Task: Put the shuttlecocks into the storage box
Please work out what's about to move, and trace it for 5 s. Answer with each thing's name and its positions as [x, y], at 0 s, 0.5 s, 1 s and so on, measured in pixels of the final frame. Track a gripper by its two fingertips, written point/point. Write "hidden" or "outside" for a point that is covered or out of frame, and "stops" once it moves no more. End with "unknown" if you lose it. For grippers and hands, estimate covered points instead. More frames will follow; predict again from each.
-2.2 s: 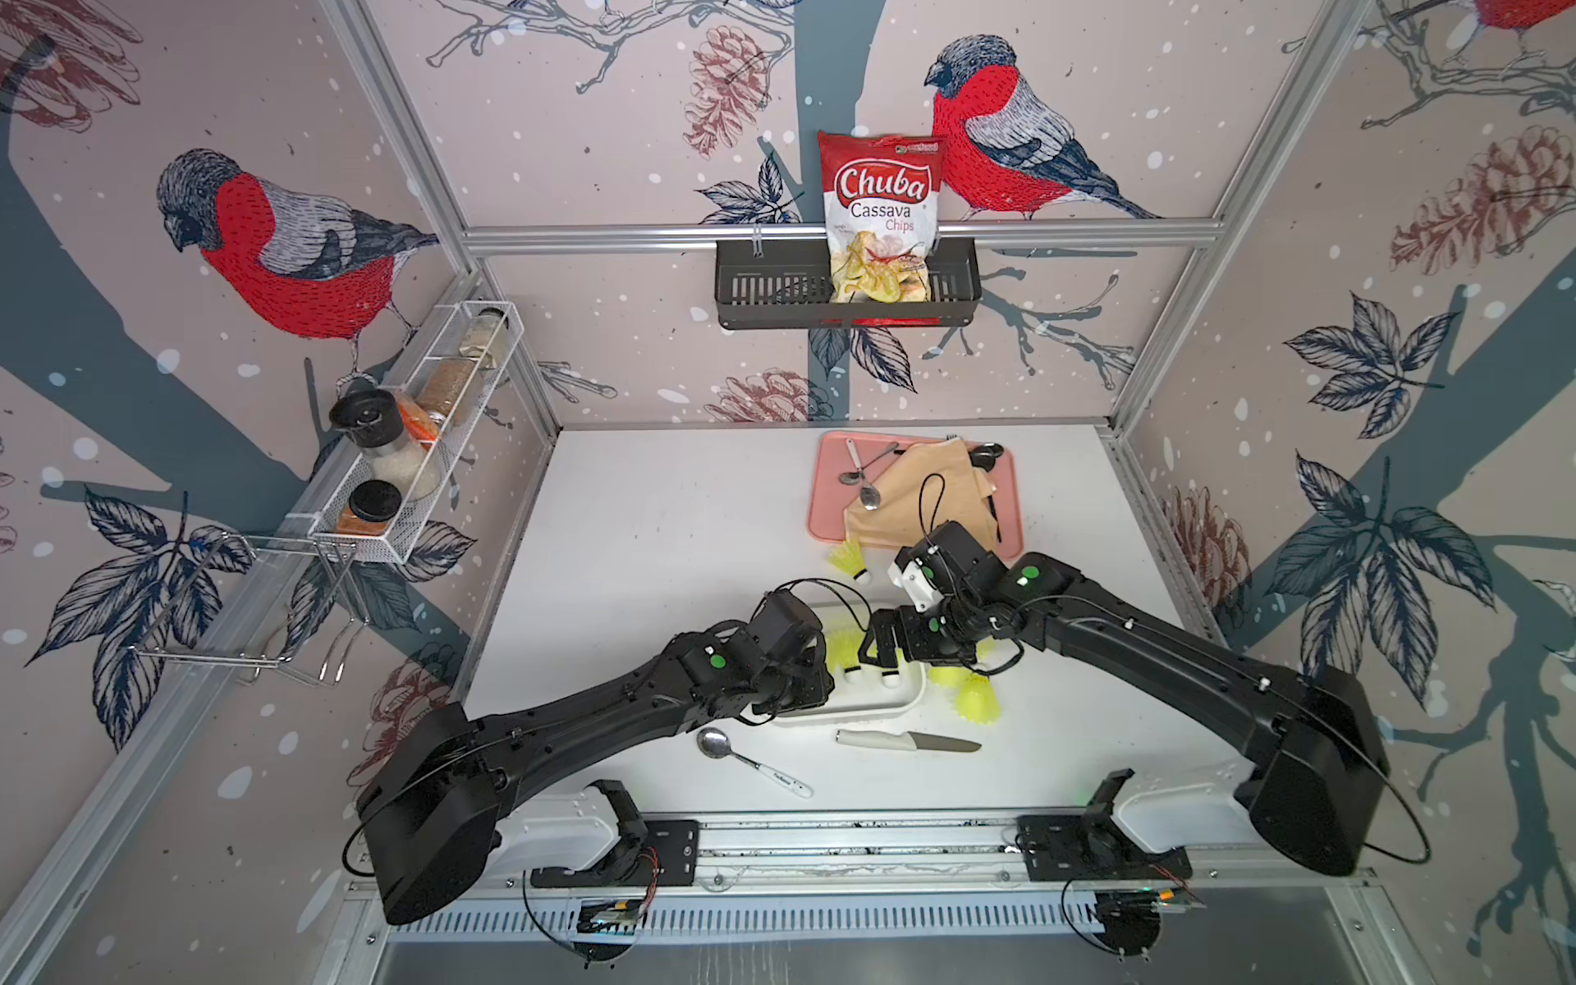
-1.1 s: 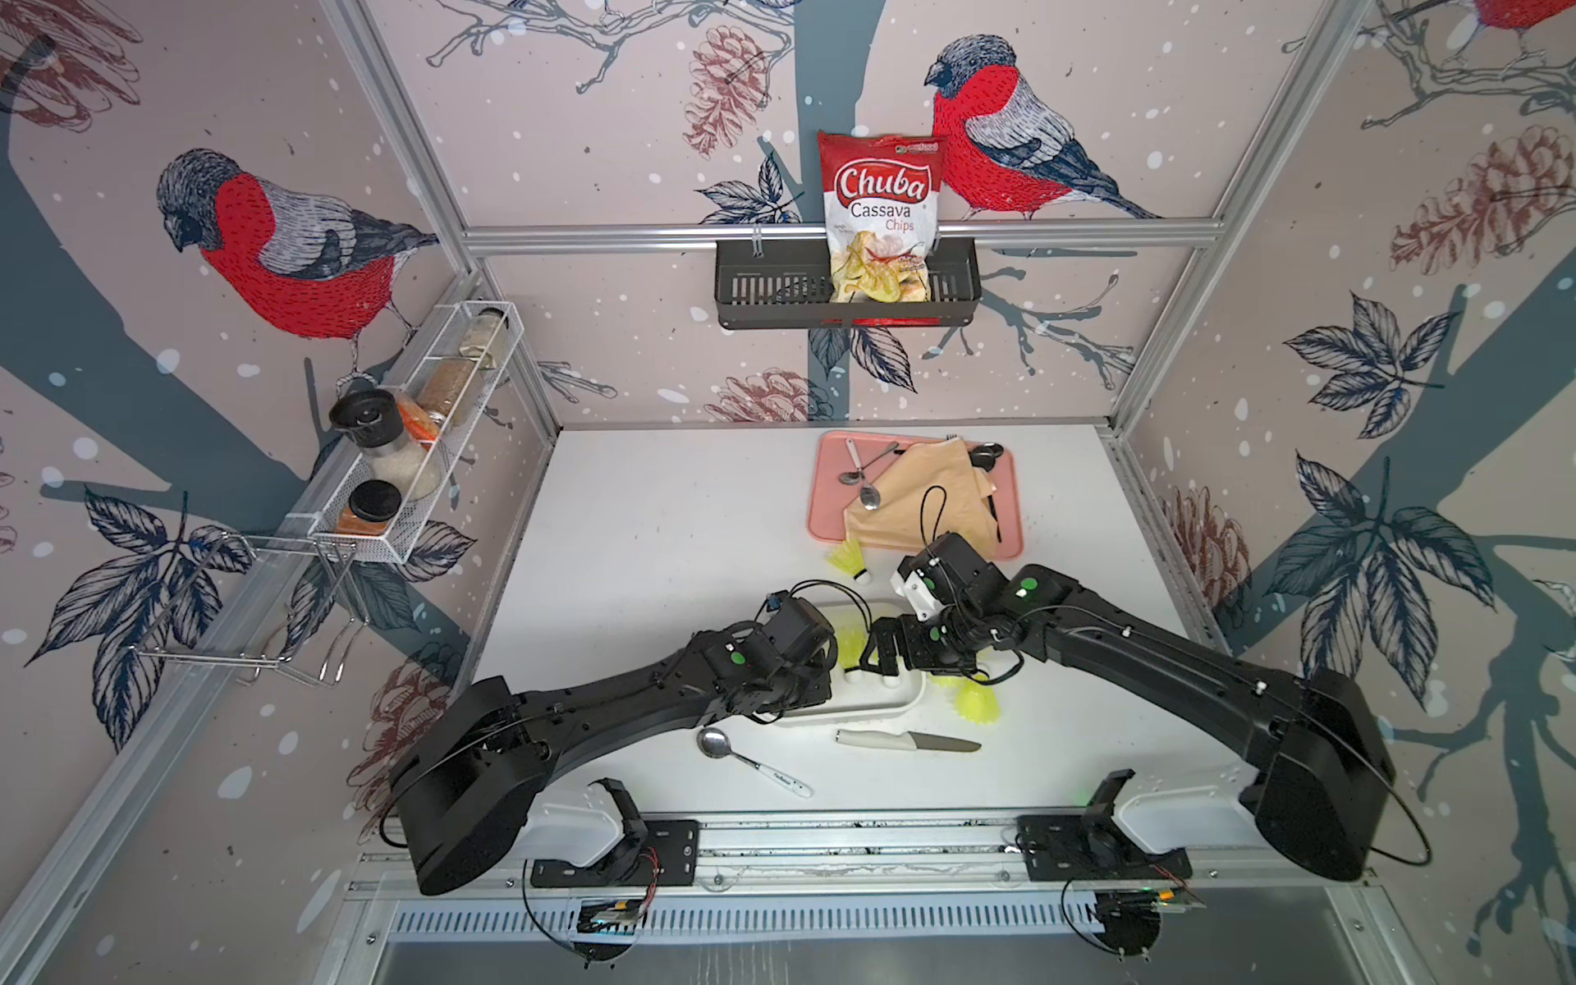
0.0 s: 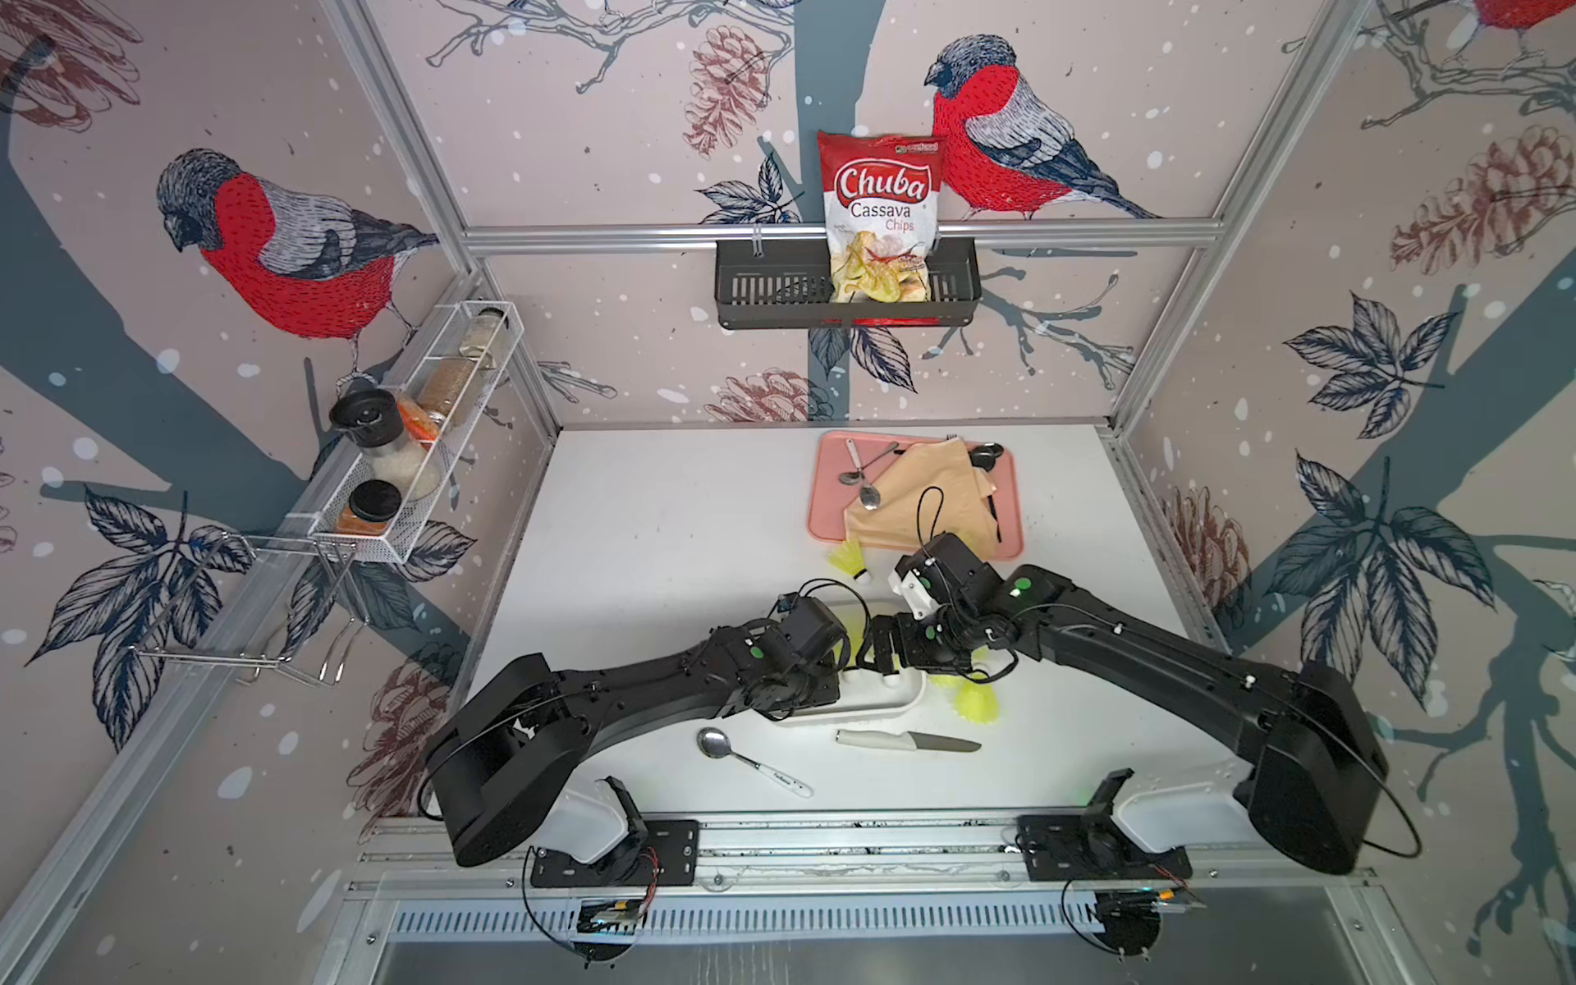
robot's left gripper: [813, 688]/[834, 684] [810, 687]/[834, 683] [795, 602]/[851, 587] [810, 574]/[862, 559] [864, 590]/[909, 580] [921, 587]/[964, 587] [933, 589]/[976, 591] [933, 591]/[976, 593] [932, 592]/[975, 593] [935, 579]/[979, 581] [873, 582]/[917, 581]
robot's right gripper: [858, 663]/[912, 665] [858, 662]/[912, 665] [892, 583]/[945, 594] [937, 578]/[987, 590] [988, 608]/[1026, 624] [991, 613]/[1020, 631] [993, 613]/[1016, 628] [988, 615]/[1009, 628] [991, 617]/[1001, 625] [1006, 604]/[1018, 613] [959, 612]/[974, 618]

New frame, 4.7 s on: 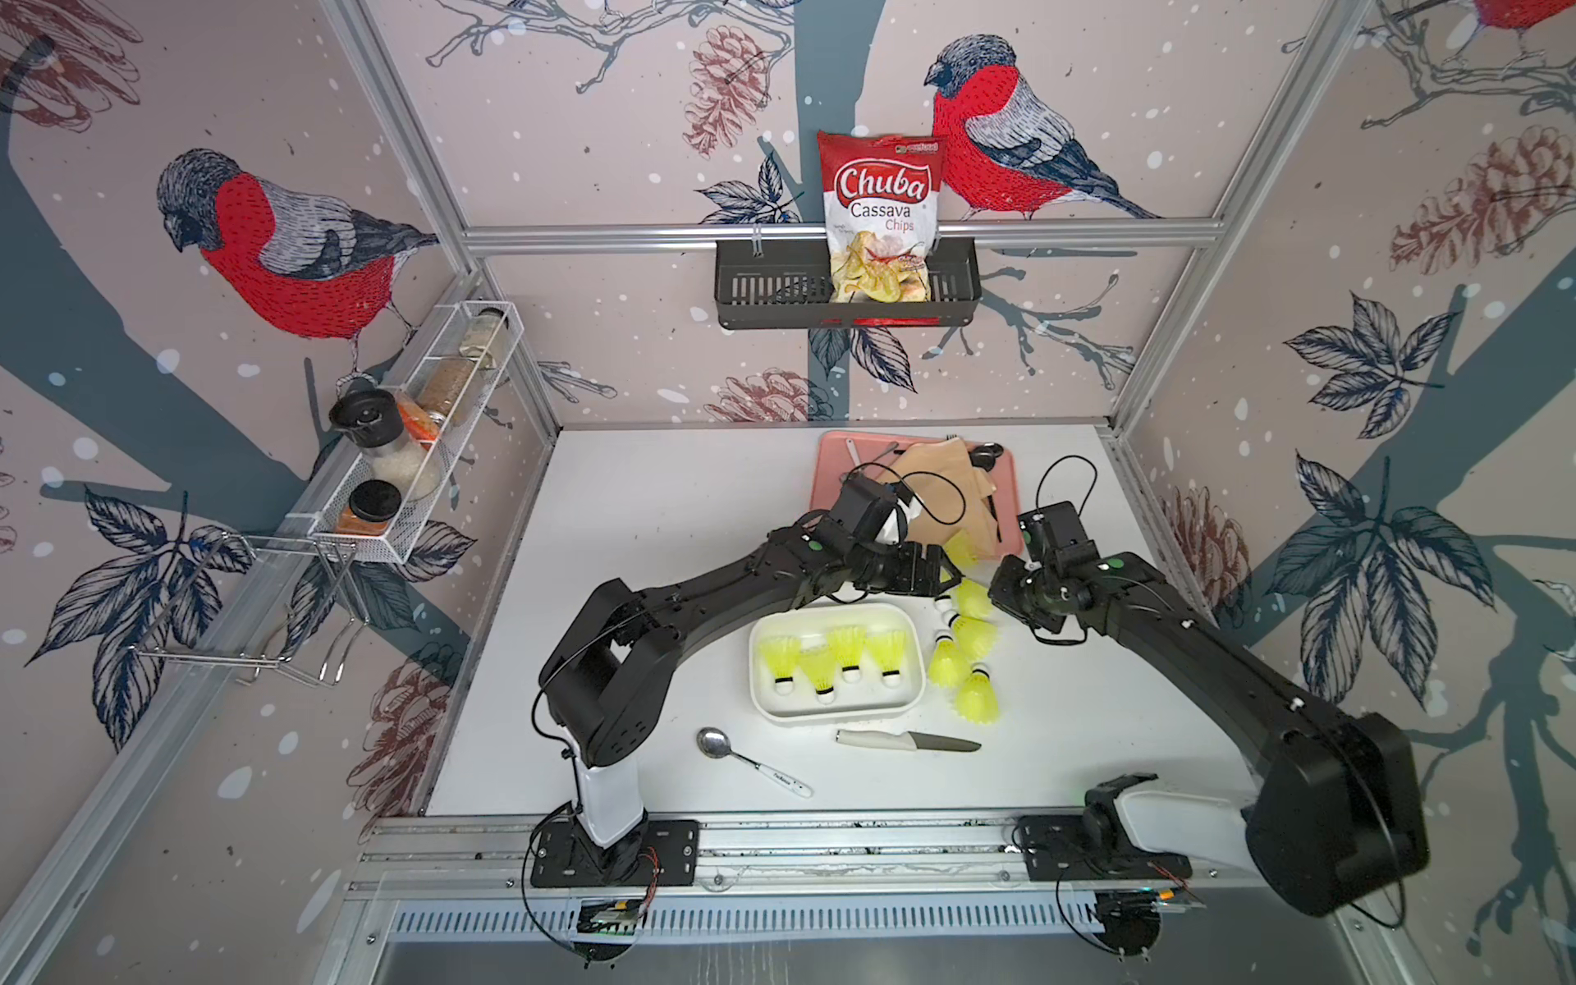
robot's left gripper: [915, 577]/[960, 579] [838, 594]/[883, 594] [782, 635]/[829, 632] [775, 665]/[823, 664] [773, 669]/[822, 668] [774, 668]/[823, 667] [774, 668]/[823, 667] [775, 668]/[824, 667] [780, 652]/[831, 649] [796, 608]/[846, 602] [845, 589]/[893, 584]
robot's right gripper: [992, 594]/[1006, 602] [927, 640]/[942, 643] [869, 684]/[884, 683] [851, 690]/[866, 688] [846, 693]/[862, 690] [839, 696]/[867, 690] [836, 697]/[869, 690] [834, 695]/[870, 687] [833, 674]/[870, 667] [892, 610]/[925, 613] [946, 602]/[972, 606]

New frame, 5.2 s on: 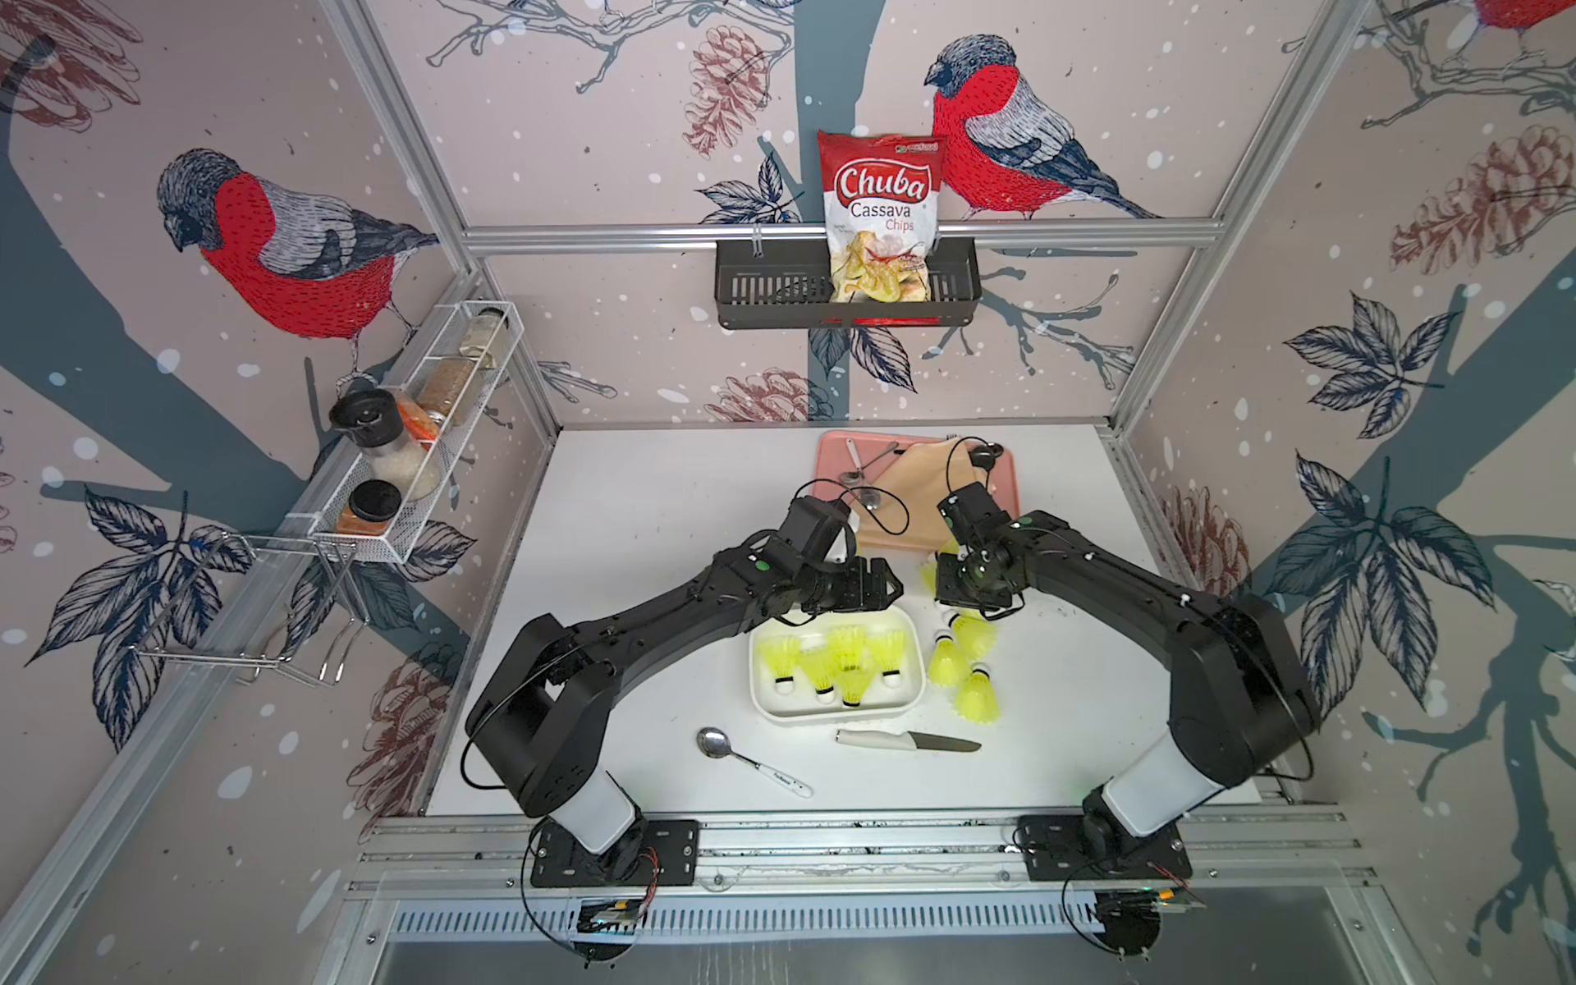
robot's left gripper: [854, 594]/[901, 590] [861, 582]/[905, 576] [869, 579]/[911, 573] [872, 585]/[914, 579] [872, 584]/[914, 578] [867, 578]/[910, 573] [853, 593]/[899, 592] [831, 643]/[879, 648] [825, 654]/[874, 658] stops
robot's right gripper: [941, 595]/[964, 598] [931, 587]/[950, 590] [933, 598]/[952, 600] [933, 604]/[949, 606] [928, 608]/[942, 609] [921, 609]/[936, 610] [910, 645]/[926, 645] [901, 695]/[917, 695] [894, 694]/[910, 695] stops

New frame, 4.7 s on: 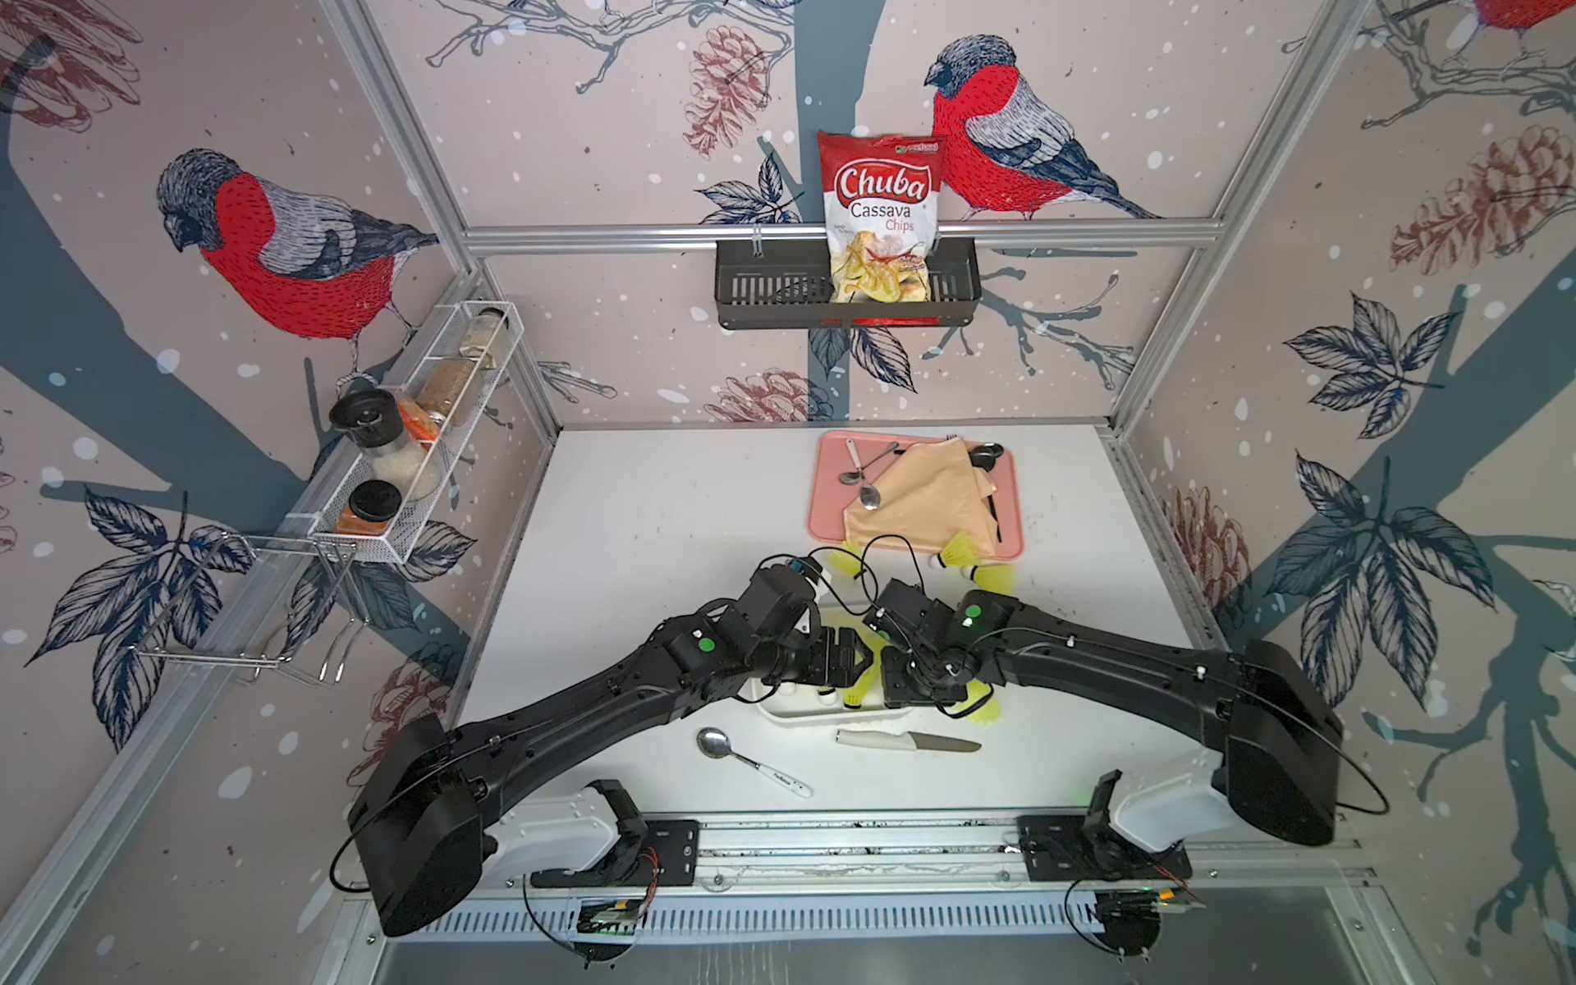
robot's left gripper: [821, 655]/[871, 659] [820, 654]/[870, 657] [804, 605]/[853, 594] [832, 586]/[871, 566] [852, 589]/[881, 568] [855, 586]/[873, 573] [856, 579]/[866, 573] [850, 570]/[861, 564] [837, 558]/[850, 553] [800, 629]/[814, 625] [780, 689]/[794, 684]
robot's right gripper: [886, 691]/[913, 692] [891, 684]/[919, 685] [884, 597]/[947, 608] [918, 561]/[976, 577] [910, 556]/[958, 574] [905, 554]/[950, 574] [904, 555]/[948, 575] [898, 557]/[941, 576] [891, 546]/[931, 564] [852, 611]/[896, 614] [850, 666]/[896, 664]

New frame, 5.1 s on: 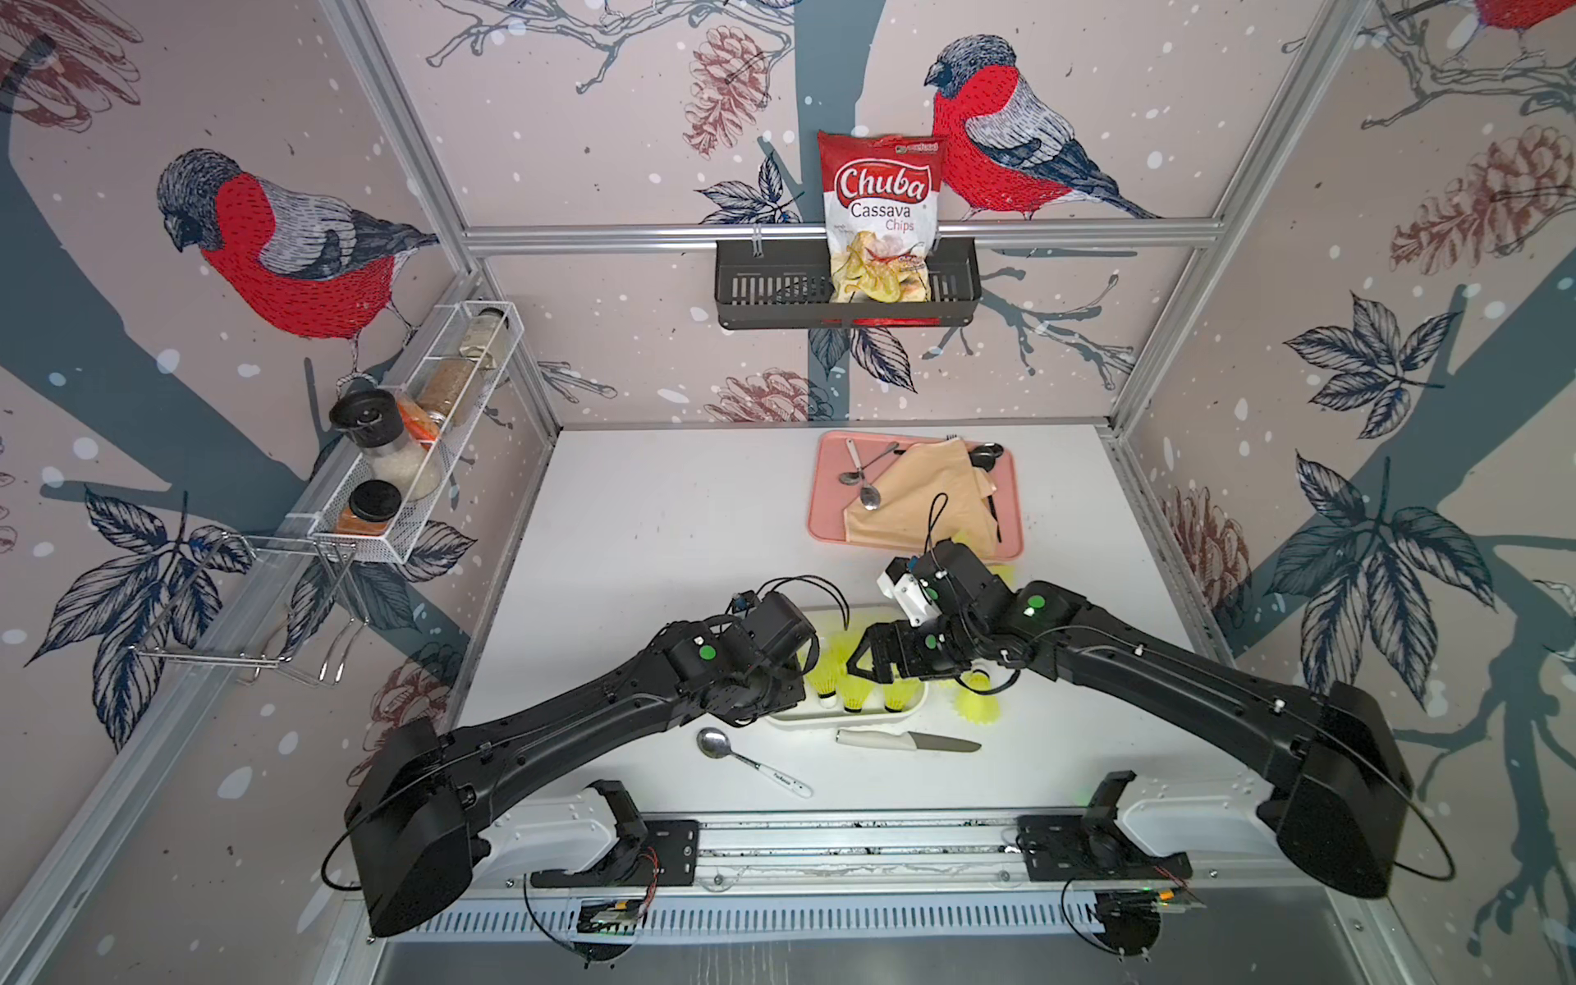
white storage box: [837, 662] [837, 662] [837, 662] [837, 662] [837, 662] [837, 662] [837, 662] [837, 662] [838, 661] [838, 649] [835, 621]
yellow shuttlecock: hidden hidden hidden hidden hidden hidden [785, 655] [785, 655] [785, 654] [786, 641] [788, 612]
yellow shuttlecock: [820, 670] [820, 670] [820, 670] [820, 670] [820, 670] [820, 670] [820, 670] [820, 670] [822, 670] [824, 659] [823, 631]
yellow shuttlecock: [847, 650] [847, 650] [847, 650] [847, 650] [847, 650] [847, 650] [847, 650] [847, 650] [848, 648] [850, 635] [850, 609]
yellow shuttlecock: hidden hidden hidden hidden hidden [886, 653] [886, 653] [886, 653] [886, 651] [886, 637] [884, 611]
yellow shuttlecock: [855, 685] [855, 685] [855, 685] [855, 685] [855, 685] [855, 685] [855, 685] [855, 685] [855, 684] [856, 671] [855, 643]
robot's left gripper: [777, 692]/[792, 688] [779, 694]/[794, 690] [775, 694]/[794, 690] [772, 697]/[791, 693] [771, 697]/[795, 692] [773, 682]/[798, 676] [764, 758]/[787, 754] [768, 771]/[789, 764] [765, 751]/[785, 742] [763, 733]/[782, 724] [766, 697]/[785, 688]
robot's right gripper: [849, 668]/[895, 666] [844, 677]/[889, 674] [844, 676]/[890, 673] [852, 680]/[899, 679] [851, 681]/[899, 680] [866, 689]/[908, 687] [880, 743]/[916, 741] [869, 743]/[901, 741] [870, 730]/[900, 731] [871, 713]/[900, 715] [868, 684]/[896, 687]

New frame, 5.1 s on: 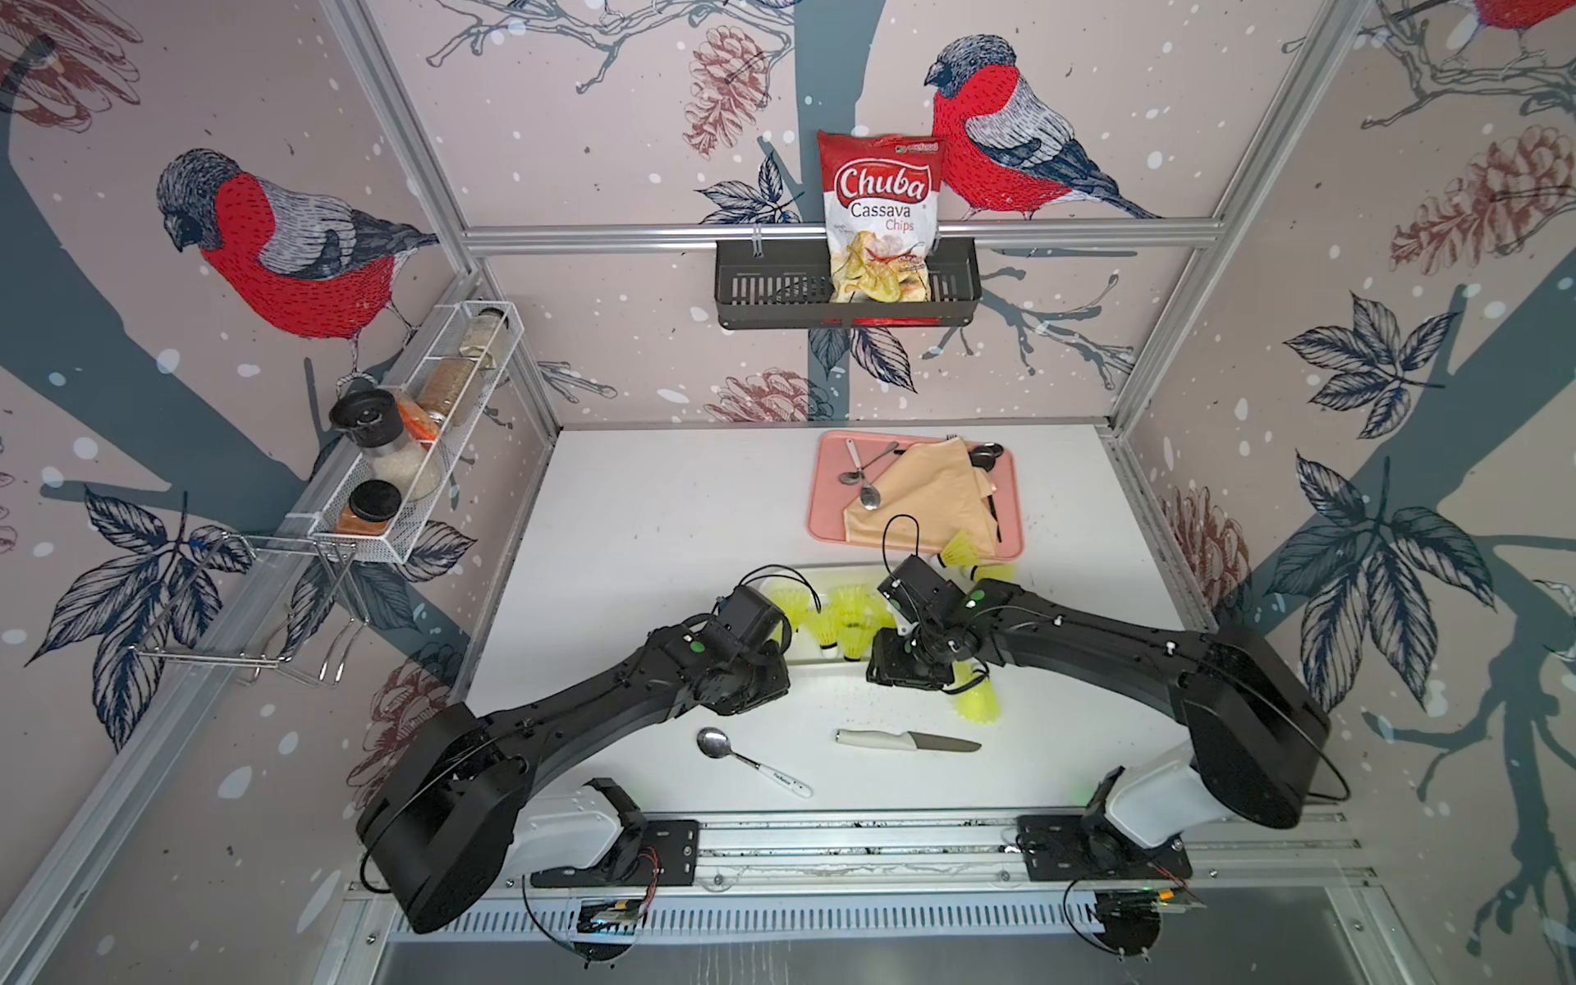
robot's left gripper: [767, 690]/[786, 682] [767, 674]/[786, 667] [763, 670]/[788, 660] [781, 622]/[812, 609] [849, 526]/[886, 514] [860, 511]/[898, 501] [868, 518]/[903, 510] [874, 520]/[905, 516] [875, 522]/[905, 520] [844, 498]/[875, 490] [796, 550]/[830, 539]
robot's right gripper: [867, 678]/[895, 681] [864, 658]/[891, 662] [872, 659]/[905, 663] [919, 582]/[951, 595] [936, 544]/[965, 564] [931, 548]/[954, 572] [931, 555]/[947, 574] [933, 556]/[944, 569] [935, 552]/[946, 563] [919, 511]/[932, 520] [865, 549]/[881, 551]

